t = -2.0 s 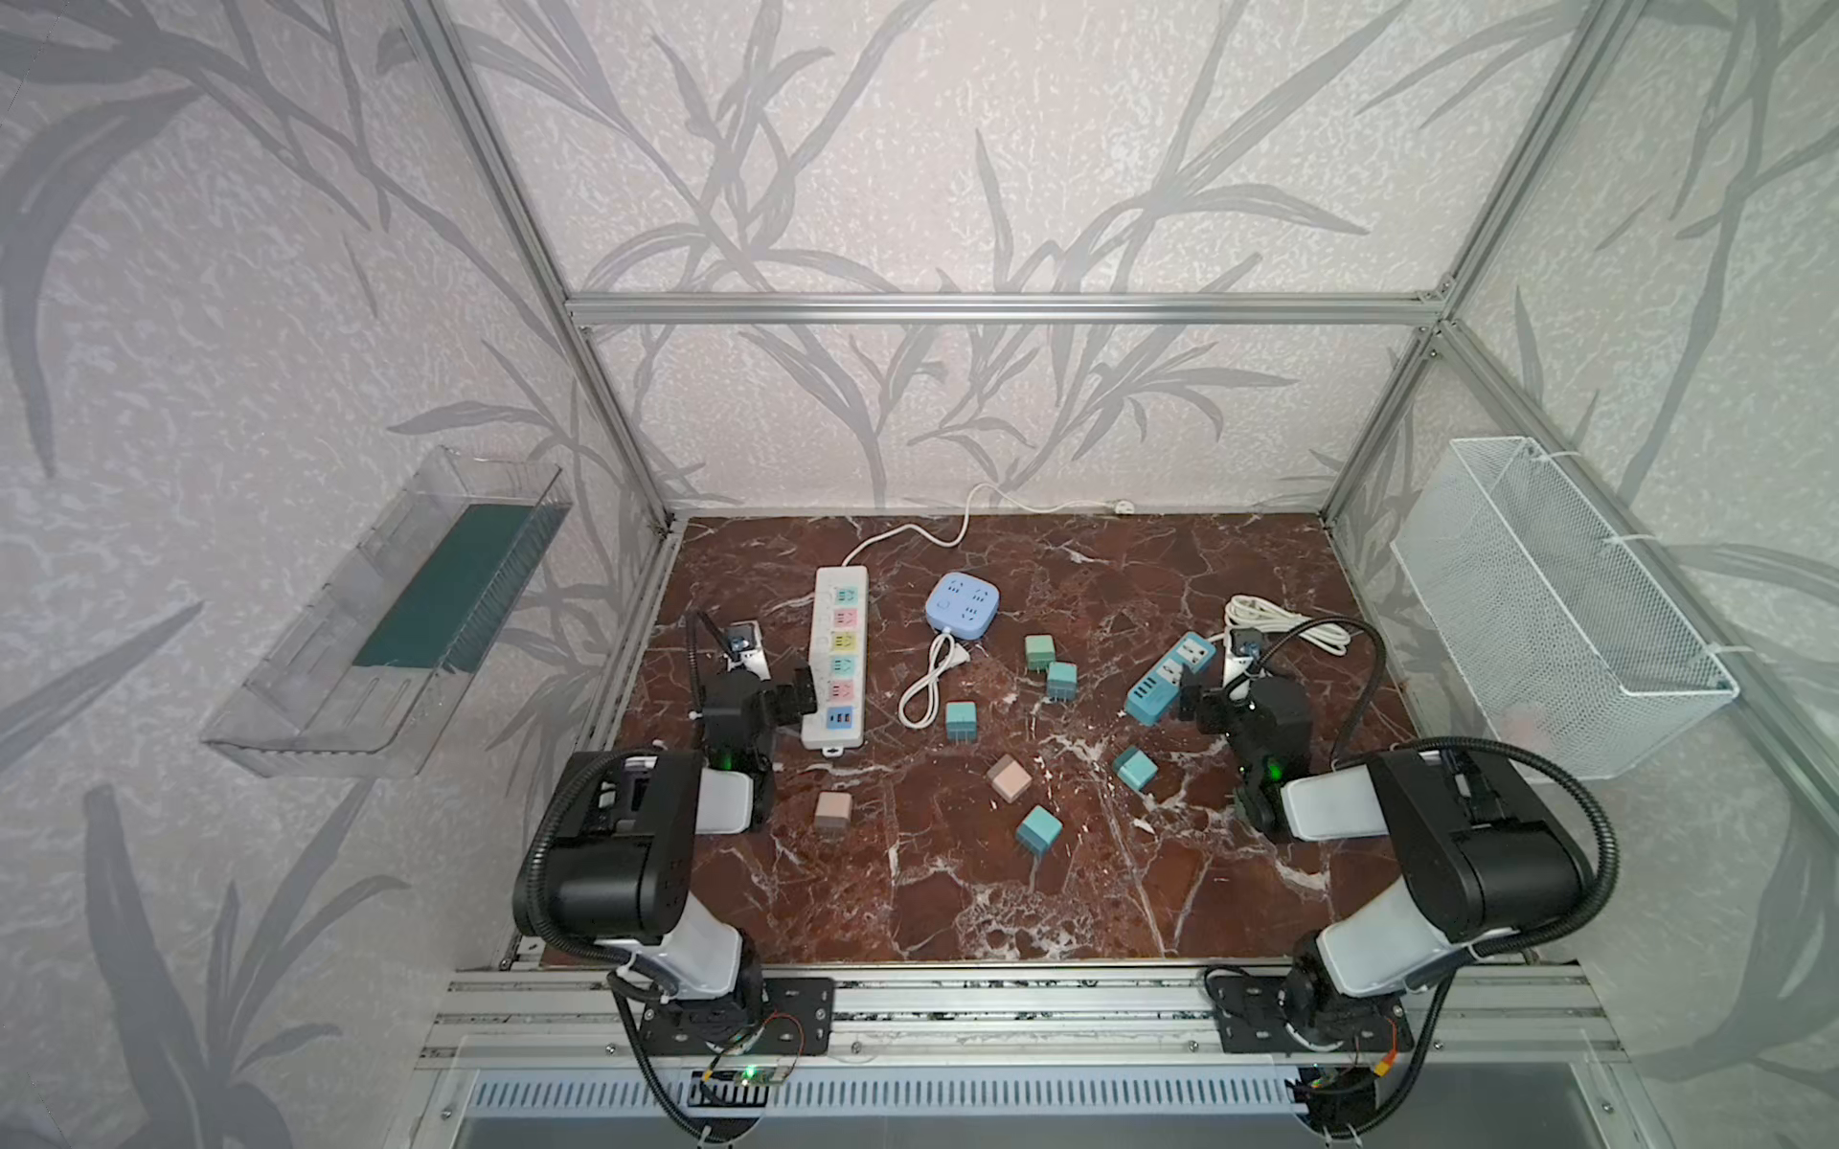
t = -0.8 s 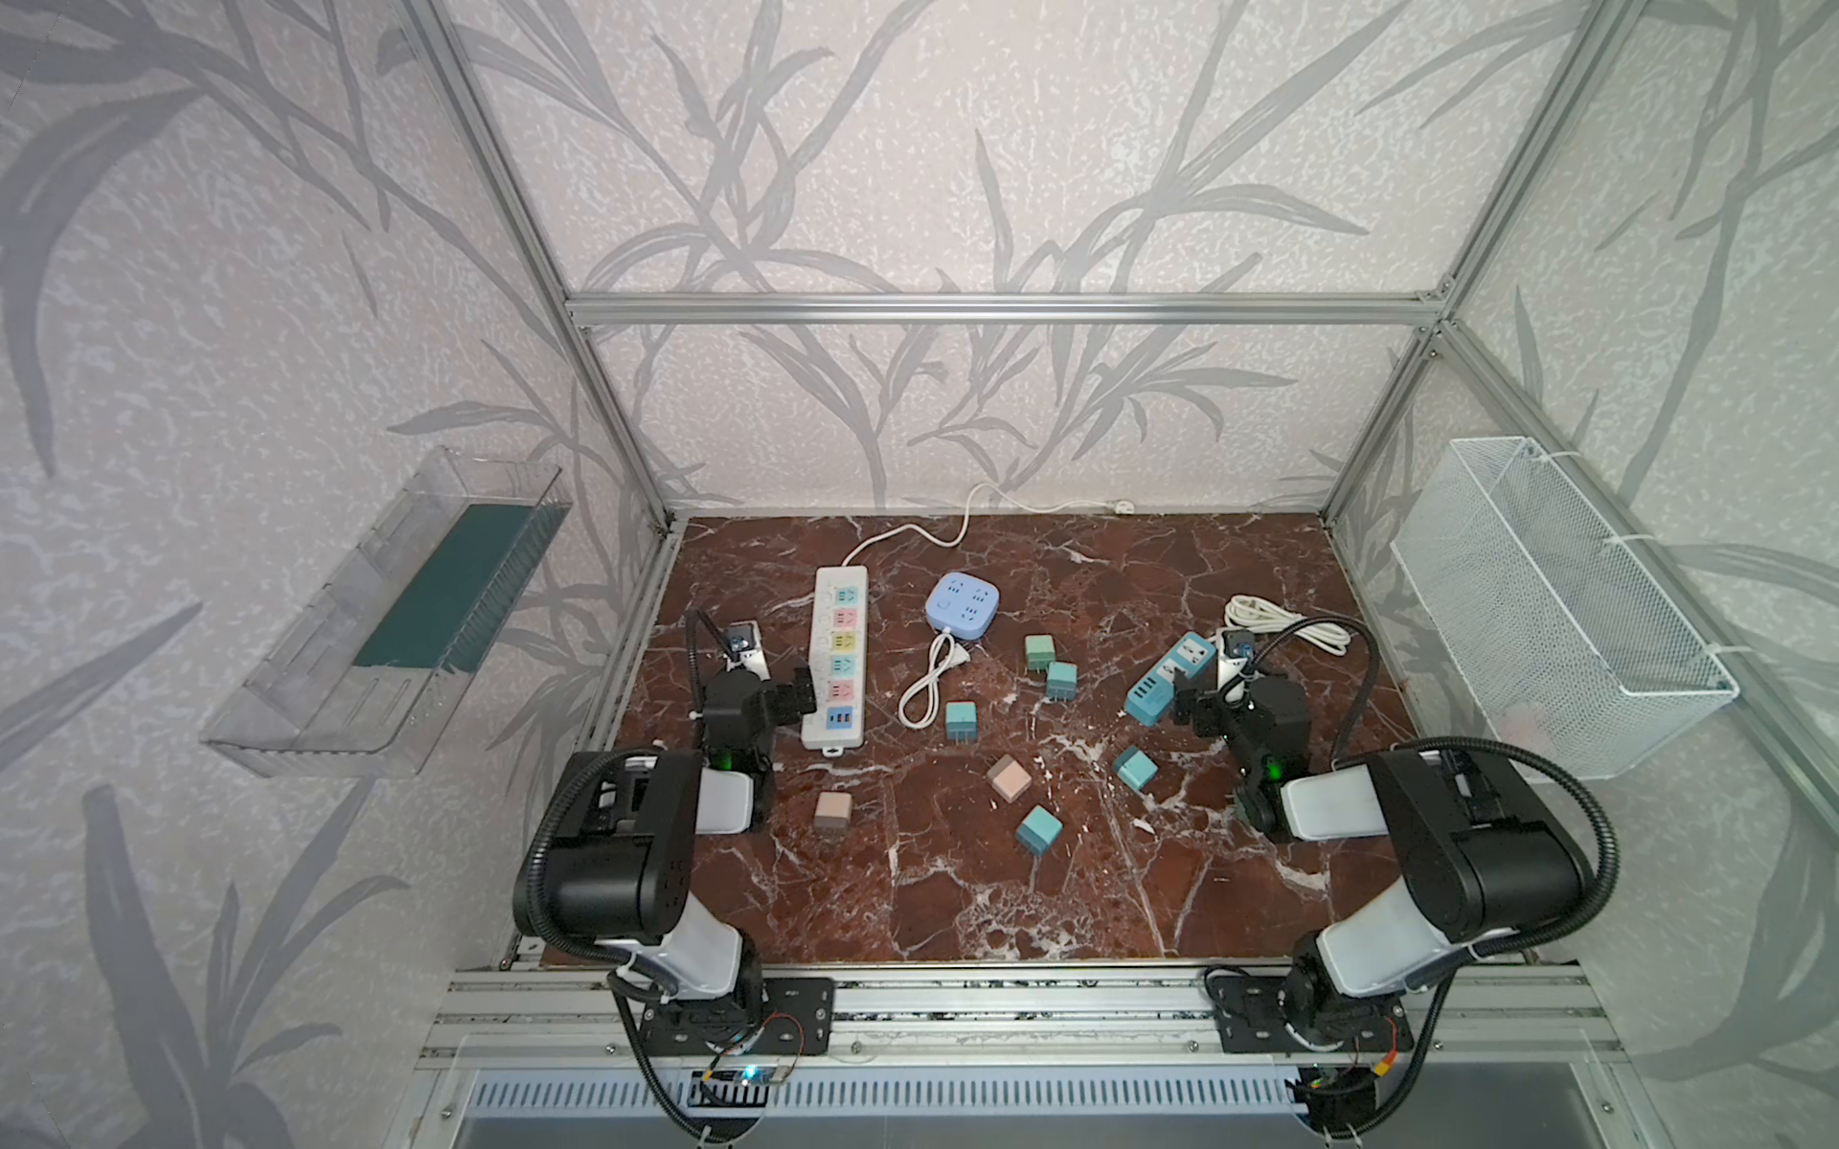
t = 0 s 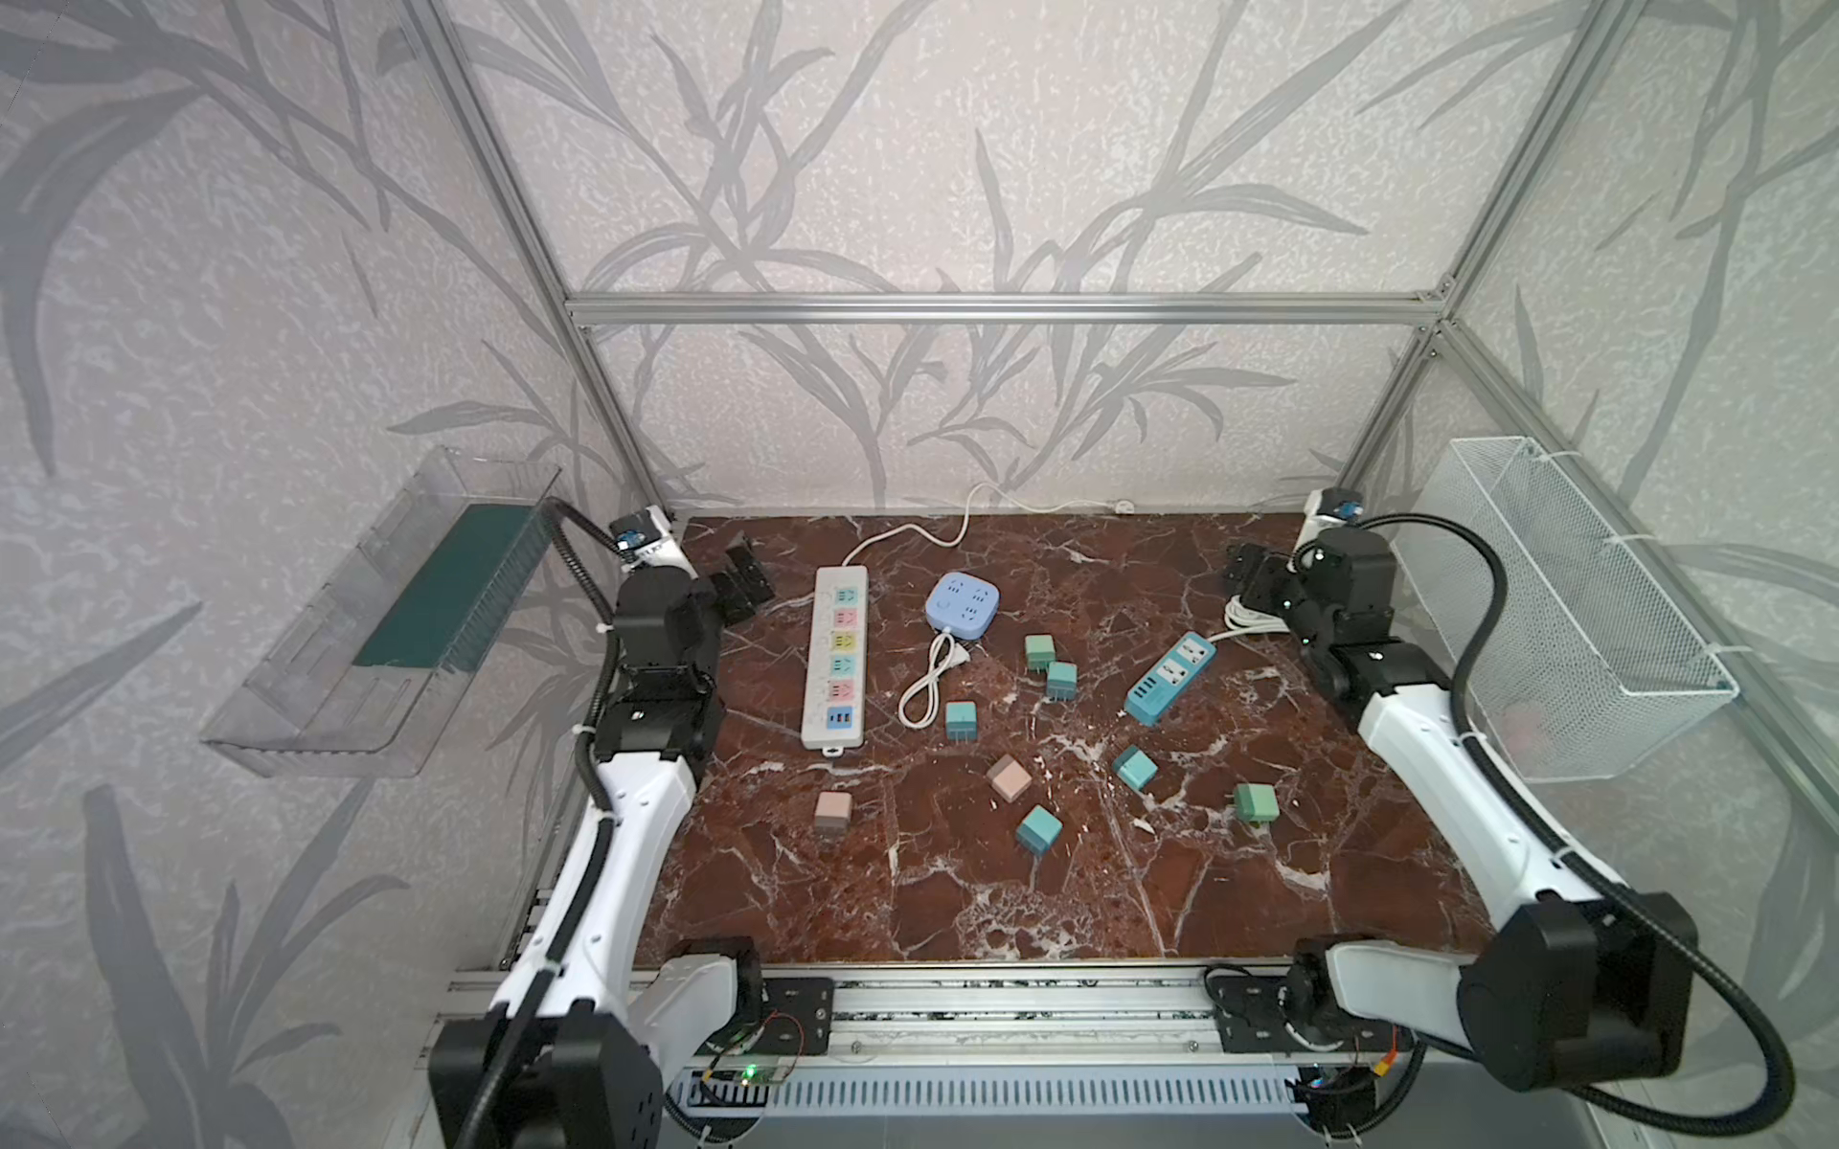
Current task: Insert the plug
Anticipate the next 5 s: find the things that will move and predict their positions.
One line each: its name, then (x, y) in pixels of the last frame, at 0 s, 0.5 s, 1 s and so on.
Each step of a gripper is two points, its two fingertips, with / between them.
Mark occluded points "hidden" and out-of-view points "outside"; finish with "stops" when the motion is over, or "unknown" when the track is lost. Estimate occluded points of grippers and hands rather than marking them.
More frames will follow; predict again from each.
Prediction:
bundled white power cord: (1284, 623) (1284, 623) (1284, 623) hidden hidden hidden (1207, 603) stops
robot's left gripper: (669, 570)/(743, 540) (766, 599)/(812, 569) (865, 583)/(911, 562) (895, 605)/(937, 585) (897, 608)/(939, 589) (911, 613)/(952, 596) (930, 622)/(972, 608) (946, 626)/(986, 614) stops
robot's right gripper: (1232, 546)/(1302, 567) (1220, 652)/(1264, 679) (1201, 654)/(1265, 688) (1161, 643)/(1213, 672) (1149, 657)/(1180, 669) (1121, 674)/(1159, 675) (1170, 665)/(1220, 672) (1236, 773)/(1281, 797) (1225, 779)/(1260, 798) (1222, 794)/(1252, 808) (1129, 827)/(1160, 825)

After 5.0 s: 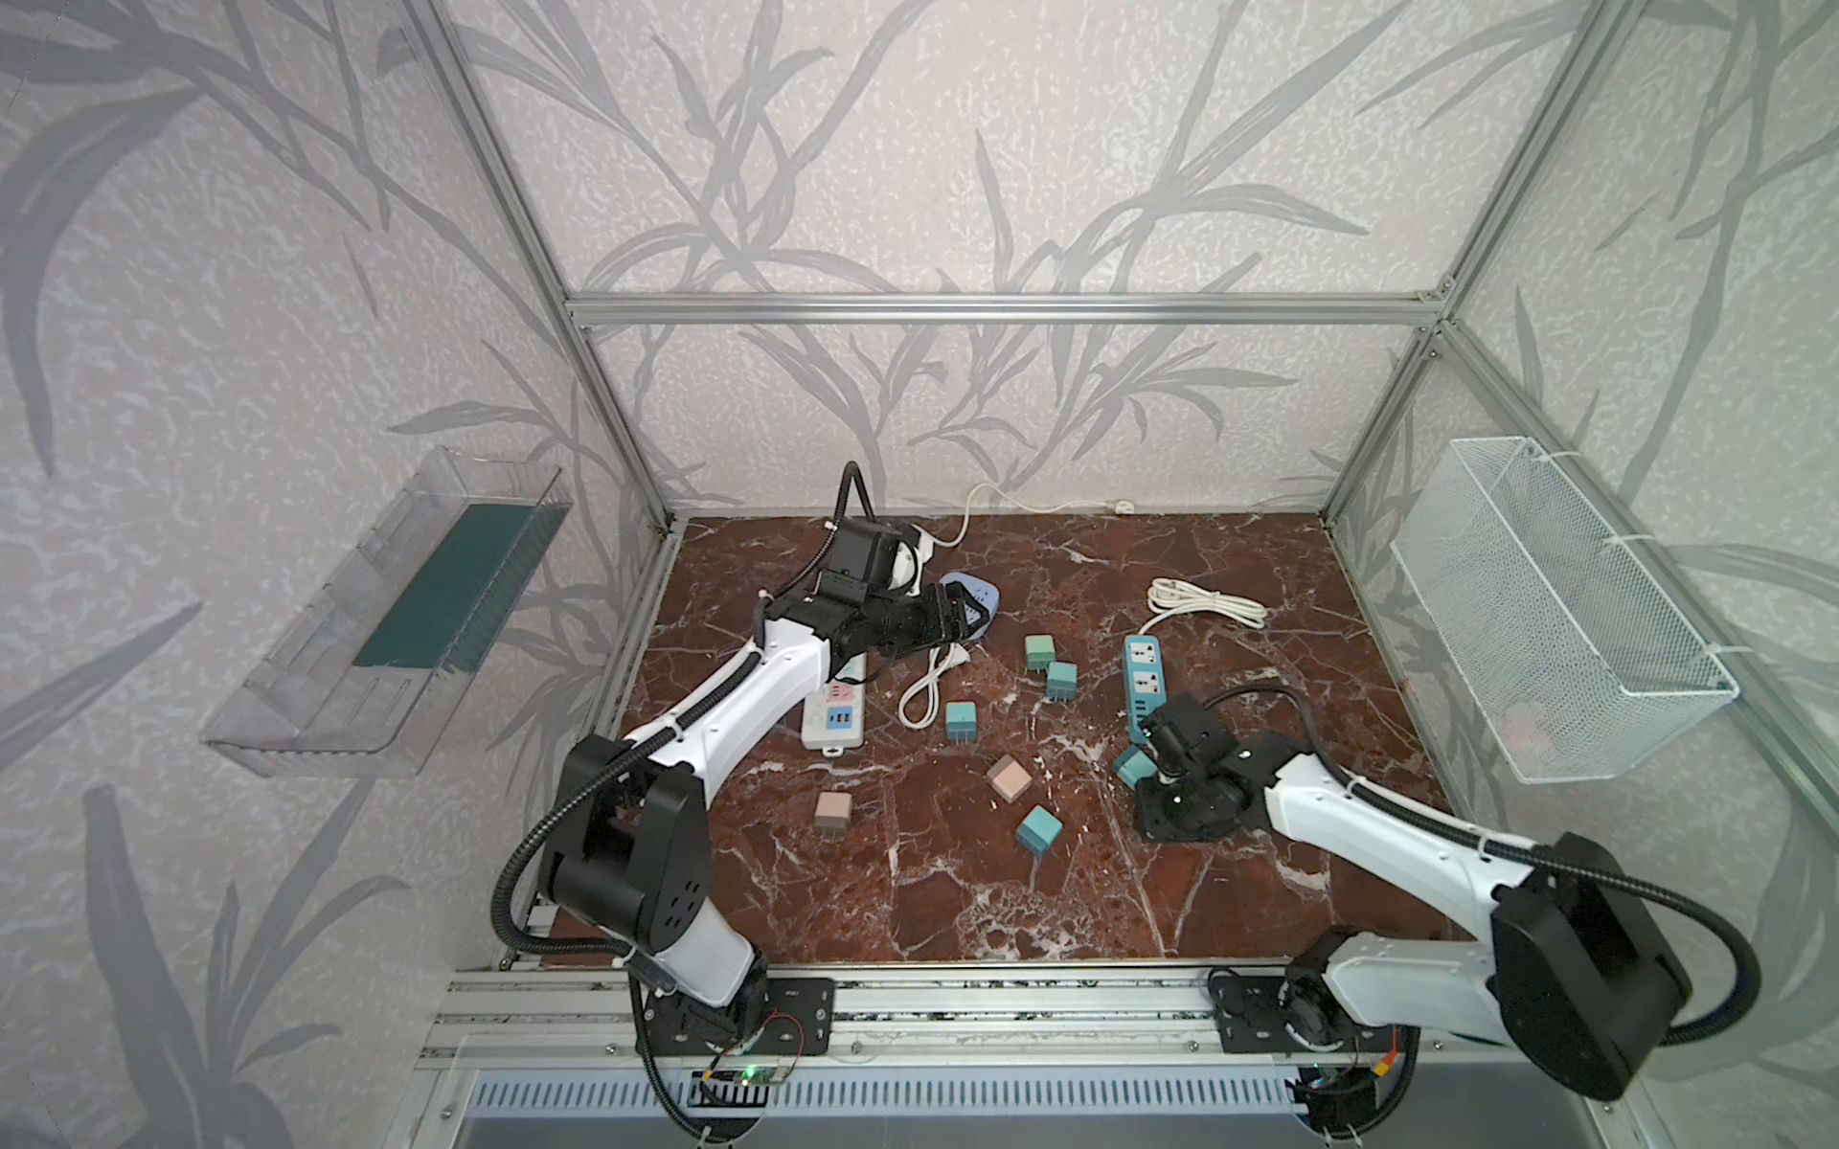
green cube plug: hidden hidden (1121, 830) (1121, 830) hidden hidden (1112, 773) (1126, 748) (1124, 755) (1126, 749) (1129, 735)
robot's left gripper: (948, 629)/(988, 617) (942, 641)/(981, 635) (1021, 669)/(1063, 696) (1077, 785)/(1103, 835) (1104, 818)/(1126, 863) (1116, 828)/(1128, 852) (1101, 774)/(1117, 797) (1119, 740)/(1133, 766) (1121, 749)/(1133, 777) (1114, 731)/(1138, 781) (1012, 623)/(1078, 674)
robot's right gripper: (1138, 823)/(1169, 823) (1100, 824)/(1148, 817) (1172, 776)/(1220, 781) (1209, 779)/(1250, 801) (1213, 776)/(1254, 797) (1210, 775)/(1251, 796) (1209, 772)/(1226, 780) (1144, 740)/(1165, 742) (1120, 750)/(1137, 750) (1116, 747)/(1126, 747) (1140, 690)/(1155, 690)

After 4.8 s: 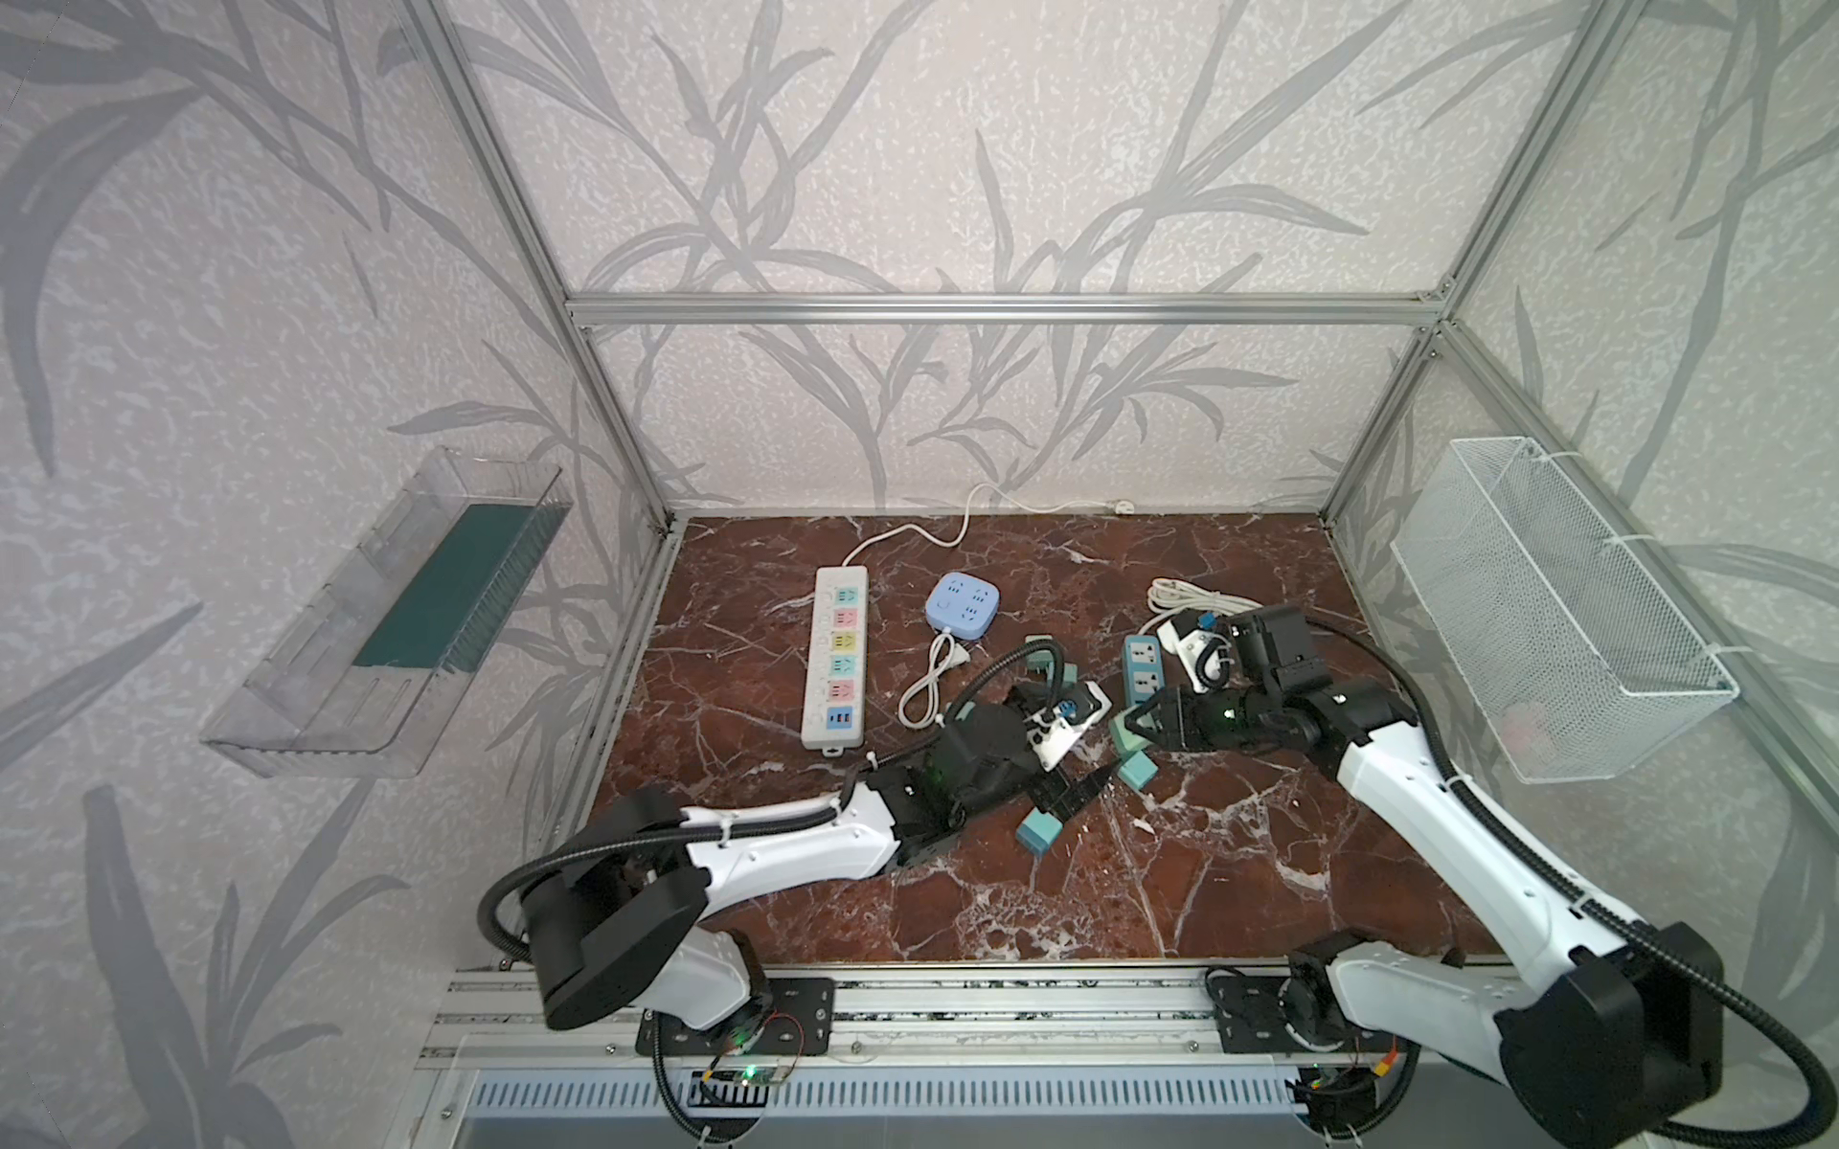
green cube plug: (1129, 735) hidden hidden hidden hidden hidden hidden hidden hidden hidden (1149, 646)
robot's left gripper: (1068, 692)/(1115, 757) (925, 577)/(998, 593) (928, 612)/(997, 626) stops
robot's right gripper: (1128, 722)/(1140, 723) (1153, 646)/(1169, 646) (1154, 623)/(1169, 623) (1152, 631)/(1167, 632) (1152, 631)/(1167, 632) (1148, 633)/(1163, 634) (1149, 645)/(1165, 646) (1145, 649)/(1161, 649) (1140, 645)/(1156, 645) (1131, 663)/(1164, 664) (1152, 623)/(1186, 625)

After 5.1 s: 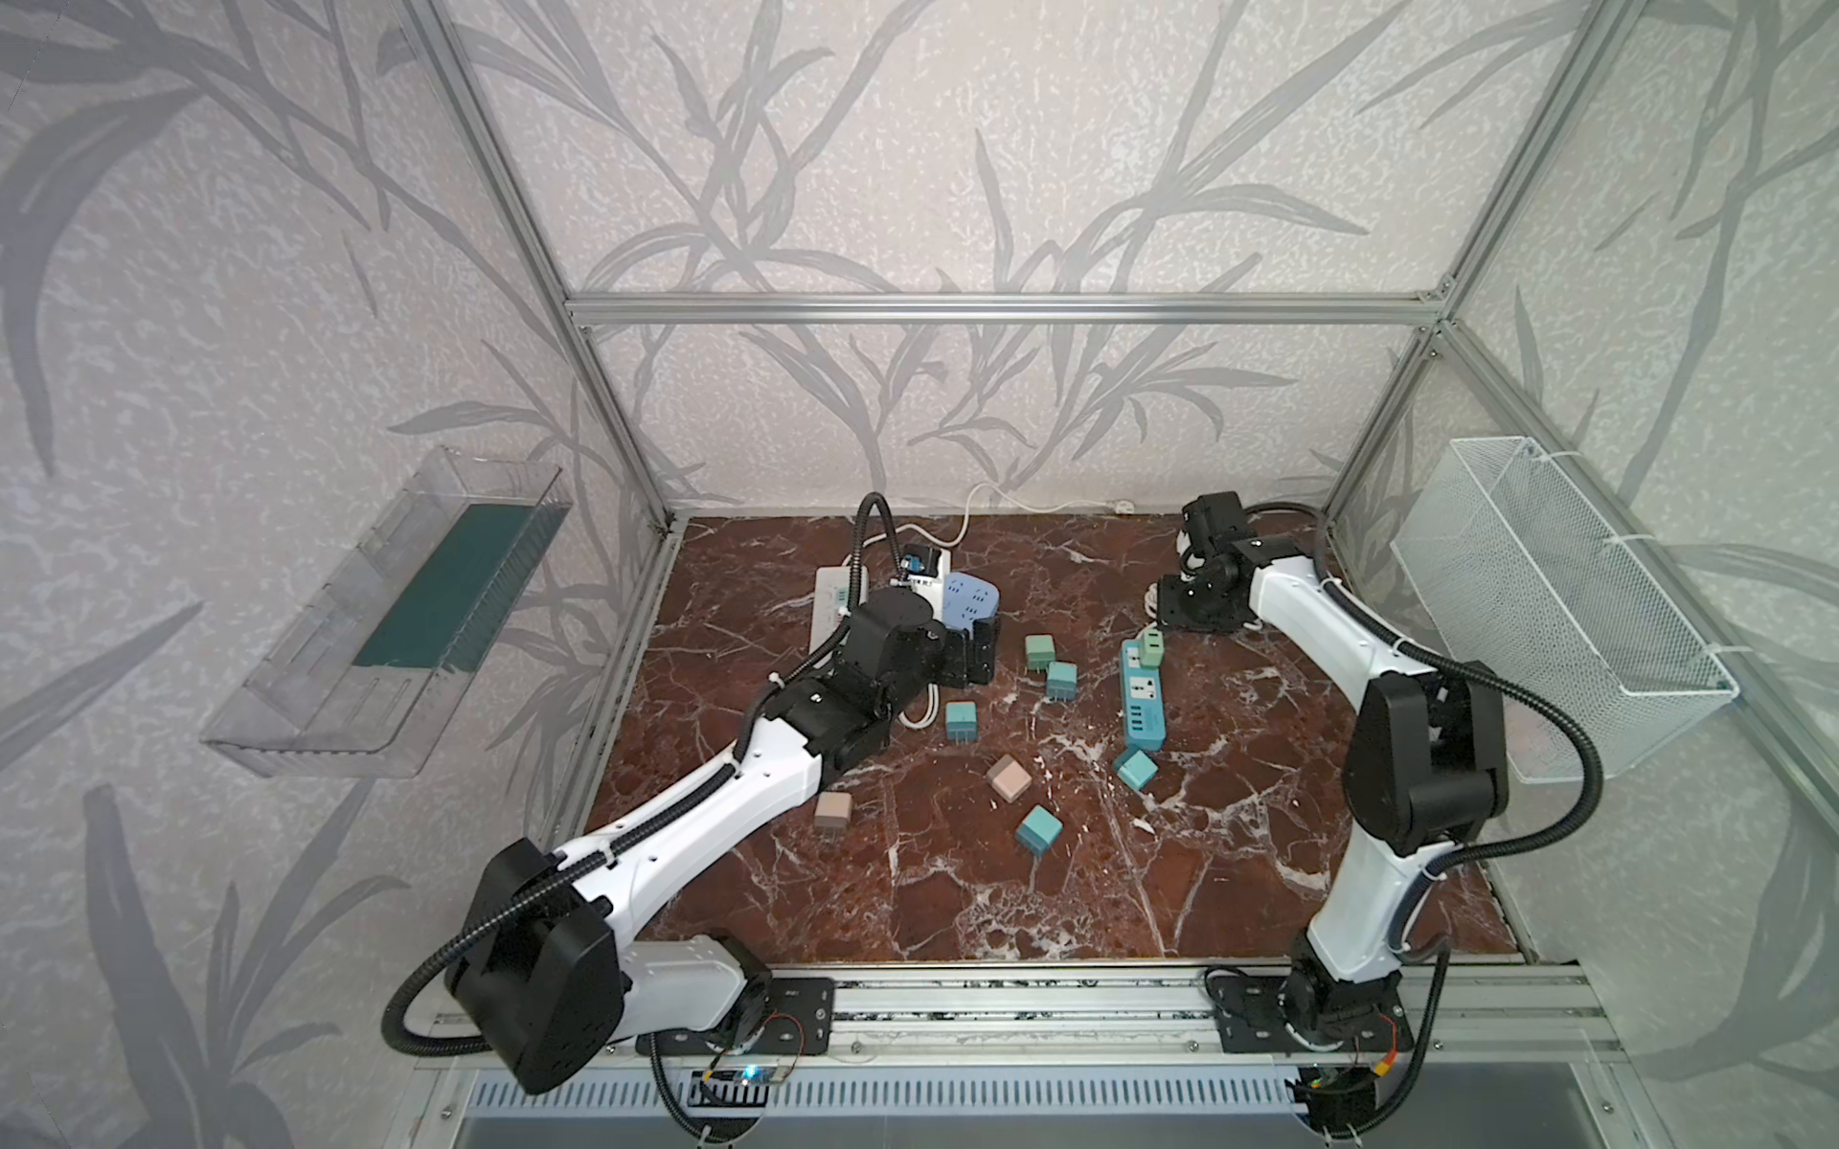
robot's left gripper: (929, 610)/(996, 622) (931, 614)/(997, 625) (929, 614)/(990, 621) (957, 628)/(1014, 636) (992, 676)/(1046, 706) (992, 778)/(1035, 815) (1022, 812)/(1063, 846) (1019, 817)/(1058, 849) (1025, 823)/(1053, 847) (1062, 783)/(1088, 807) (1047, 759)/(1084, 792)
robot's right gripper: (1155, 618)/(1188, 620) (1156, 636)/(1185, 639) (1158, 630)/(1197, 633) (1179, 757)/(1217, 759) (1175, 762)/(1215, 766) (1161, 768)/(1203, 770) (1166, 774)/(1201, 776) (1166, 778)/(1201, 780) (1165, 781)/(1200, 782) (1160, 765)/(1195, 766) (1161, 758)/(1198, 759)

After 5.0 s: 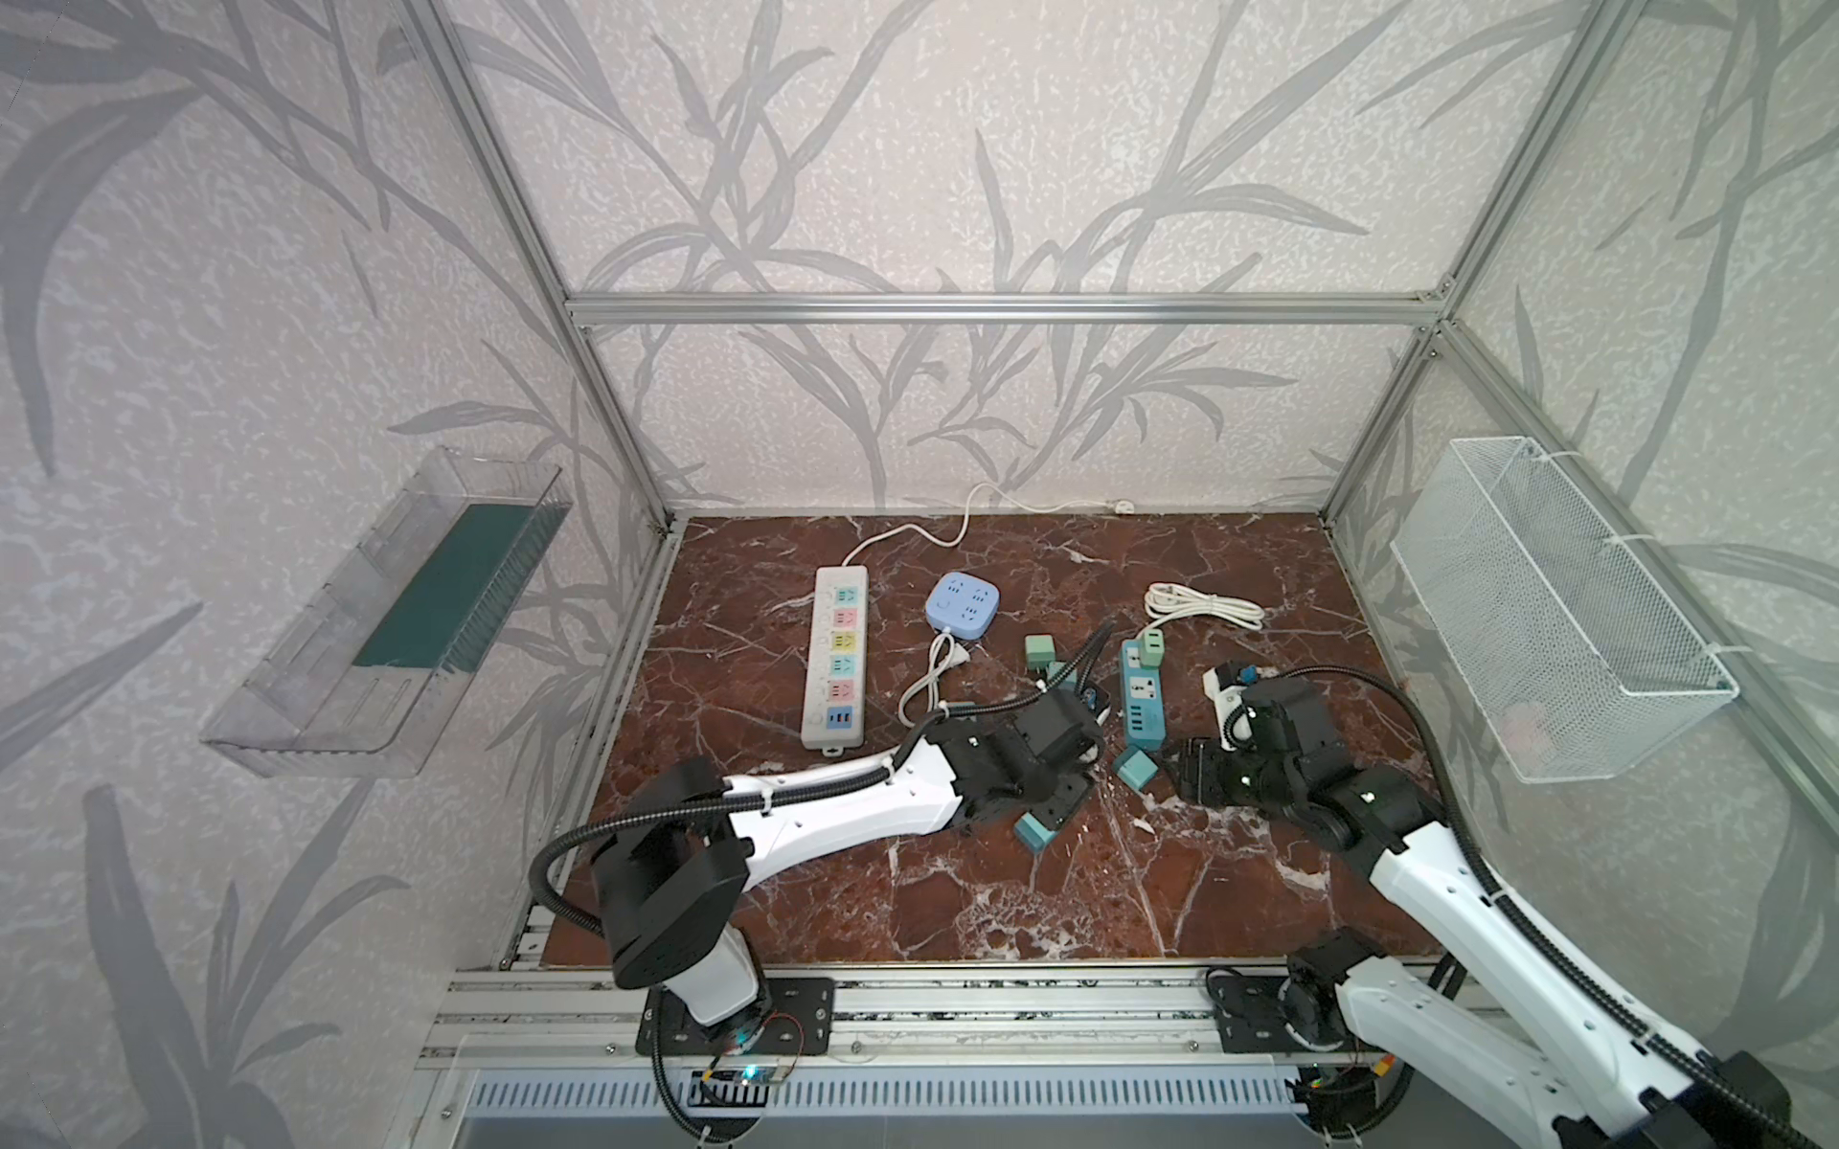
teal cube plug: (1034, 827) hidden hidden hidden hidden (1094, 764) (1104, 764) (1105, 764) (1114, 753) (1138, 710) hidden
robot's left gripper: (1047, 759)/(1084, 792) (1020, 806)/(1059, 845) (1018, 821)/(1050, 854) (1027, 828)/(1047, 848) (1055, 794)/(1074, 815) (1087, 756)/(1104, 782) (1096, 753)/(1112, 779) (1097, 756)/(1114, 782) (1079, 725)/(1119, 778) (989, 610)/(1042, 612) (980, 625)/(1029, 623)
robot's right gripper: (1161, 758)/(1198, 759) (1162, 765)/(1203, 766) (1162, 767)/(1203, 767) (1162, 767)/(1202, 768) (1163, 769)/(1201, 770) (1134, 756)/(1162, 754) (1111, 754)/(1135, 751) (1091, 761)/(1110, 757) (1098, 755)/(1112, 752) (1141, 685)/(1159, 682) (1154, 669)/(1172, 669)

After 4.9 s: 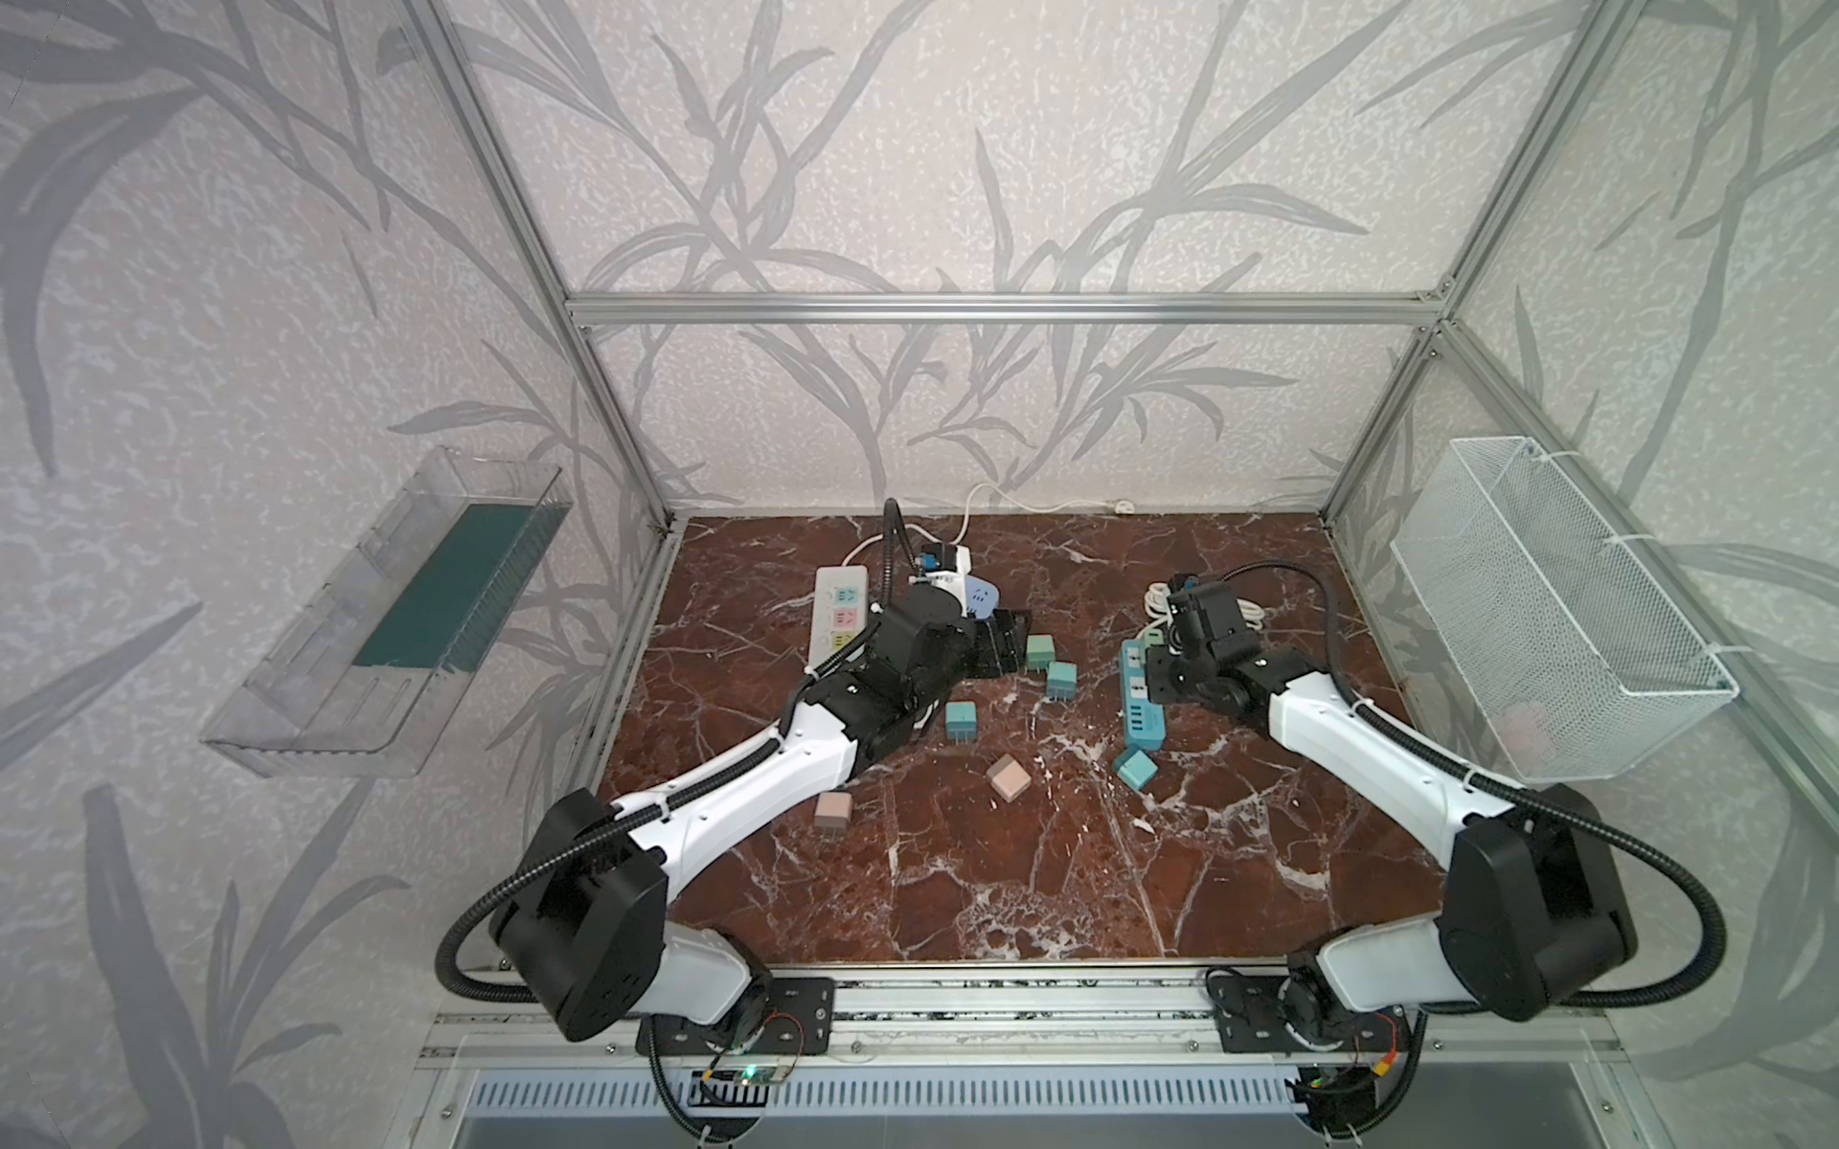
robot's right gripper: (1154, 667)/(1172, 666) (1150, 676)/(1168, 676) (1146, 672)/(1163, 672) (1149, 668)/(1166, 669) (1150, 684)/(1167, 684) (1150, 681)/(1167, 682) (1152, 662)/(1168, 664) (1143, 657)/(1183, 659) (1165, 640)/(1198, 642) (1159, 648)/(1199, 651) (1100, 697)/(1100, 697)

